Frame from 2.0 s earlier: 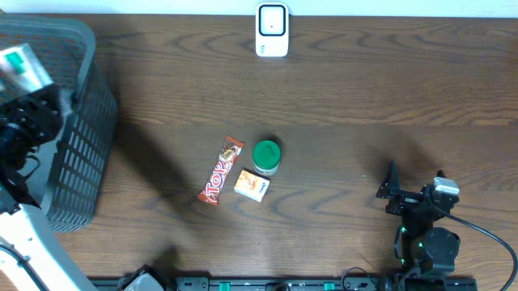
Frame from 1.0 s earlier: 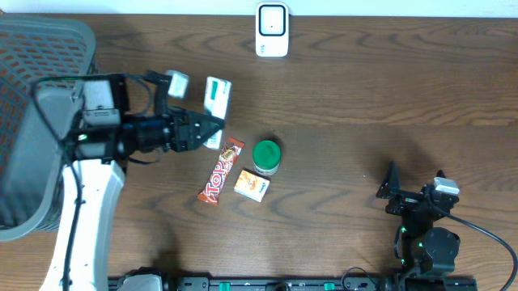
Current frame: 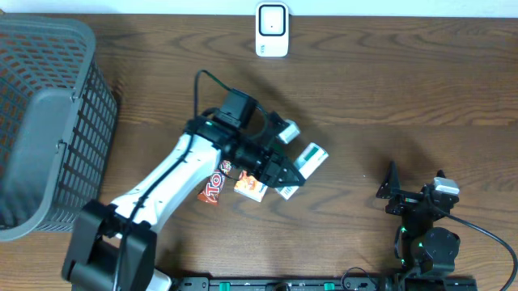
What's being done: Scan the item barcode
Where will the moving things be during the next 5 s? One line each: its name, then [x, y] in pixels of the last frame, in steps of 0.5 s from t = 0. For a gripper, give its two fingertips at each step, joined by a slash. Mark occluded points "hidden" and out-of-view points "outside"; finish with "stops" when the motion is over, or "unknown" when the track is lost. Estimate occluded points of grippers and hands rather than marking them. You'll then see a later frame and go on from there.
white and green box: [301, 171] [325, 173] [338, 171] [329, 179] [325, 181] stops
robot's left gripper: [295, 176]/[304, 183] [317, 177]/[325, 185] [328, 174]/[340, 183] [320, 180]/[333, 188] [312, 174]/[332, 185] [319, 154]/[346, 173] [248, 108]/[291, 126] [90, 31]/[153, 22] [61, 40]/[121, 37] [39, 50]/[99, 44] [49, 56]/[109, 57]
robot's right gripper: [393, 162]/[437, 170] [393, 162]/[437, 170] [393, 162]/[437, 170] [393, 162]/[437, 170] [393, 162]/[437, 170] [393, 162]/[437, 170] [393, 162]/[437, 170] [393, 162]/[437, 170] [390, 162]/[433, 169] [376, 164]/[412, 170] [375, 134]/[414, 141]

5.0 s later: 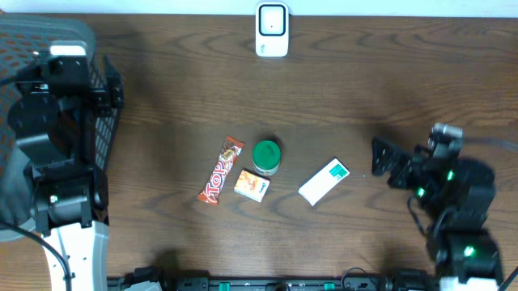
robot's left gripper: [45, 57]/[105, 57] [67, 53]/[134, 69] [58, 83]/[139, 102] [8, 150]/[109, 154] outside/[86, 173] outside/[75, 280] outside/[84, 261] outside/[85, 260] outside/[89, 252] outside/[91, 250] [16, 232]/[109, 226]
robot's right gripper: [374, 138]/[413, 144] [372, 118]/[412, 120] [362, 143]/[399, 146] [337, 174]/[364, 164] [338, 175]/[366, 165] [346, 167]/[377, 177] [349, 171]/[372, 187] [346, 169]/[365, 184] [337, 165]/[350, 178] [334, 173]/[340, 178] [336, 177]/[337, 178]

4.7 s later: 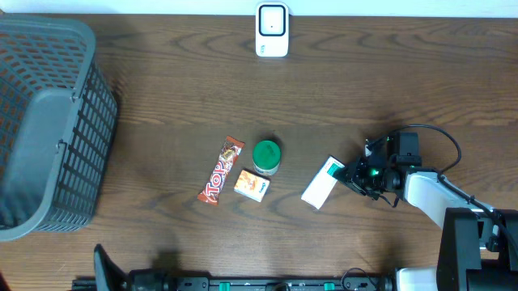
white and green box: [323, 183] [323, 187] [329, 195] [330, 197] [330, 197] [330, 197] [327, 196] [322, 194] [316, 192] stops
robot's left gripper: outside/[94, 245] [25, 226]/[114, 221] [65, 212]/[137, 212] [105, 233]/[161, 237] stops
robot's right gripper: [336, 175]/[339, 178] [335, 179]/[335, 179] [358, 191]/[358, 191] [349, 179]/[382, 196] [349, 176]/[382, 189] [336, 181]/[366, 185] [344, 186]/[352, 186] [346, 189]/[346, 189] [339, 200]/[339, 200] [329, 182]/[355, 191] [359, 59]/[398, 47]

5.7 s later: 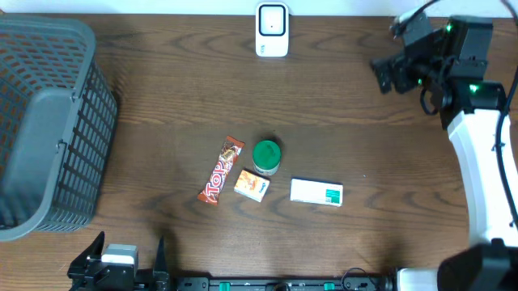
white and green box: [316, 192] [316, 192] [316, 192] [316, 192] [316, 192] [316, 192] [316, 192] [316, 191] [315, 189] [317, 198] [292, 168]
robot's right gripper: [368, 66]/[409, 43] [339, 187]/[358, 153] [338, 203]/[348, 163] [331, 207]/[338, 170] [327, 210]/[333, 175] [321, 208]/[324, 176] [319, 204]/[321, 181] [317, 207]/[319, 184] [316, 198]/[318, 182] [318, 207]/[320, 195] [294, 192]/[298, 183]

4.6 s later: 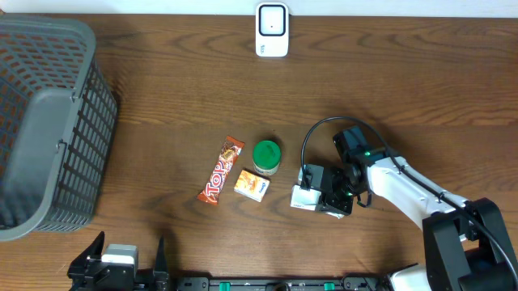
white and green box: [317, 200] [288, 163] [262, 124] [258, 126] [254, 129] [288, 98] [301, 59] [301, 20] [301, 22] [313, 36] [406, 74]
robot's right gripper: [317, 209]/[320, 198] [289, 187]/[292, 178] [259, 131]/[261, 125] [232, 121]/[235, 118] [242, 136]/[245, 135] [286, 107]/[297, 102] [307, 74]/[318, 66] [299, 27]/[308, 17] [299, 26]/[304, 16] [316, 45]/[323, 35] [412, 81]/[427, 79]

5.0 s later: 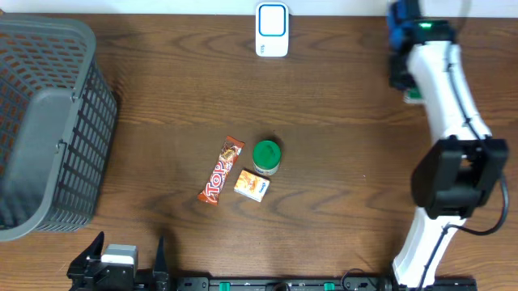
white and green box: [413, 77] [465, 131] [516, 184] hidden hidden [515, 195] stops
jar with green lid: [266, 157] [266, 157] [266, 157] [266, 157] [266, 157] [266, 157] [266, 157] [266, 157] [271, 157] [280, 157] [289, 157]
robot's right gripper: [420, 85]/[434, 84] [512, 118]/outside outside [507, 104]/outside [363, 91]/[388, 116] [264, 128]/[300, 148] [253, 137]/[283, 161] [244, 147]/[274, 169] [252, 162]/[275, 178] [259, 166]/[282, 172] [283, 172]/[309, 162]

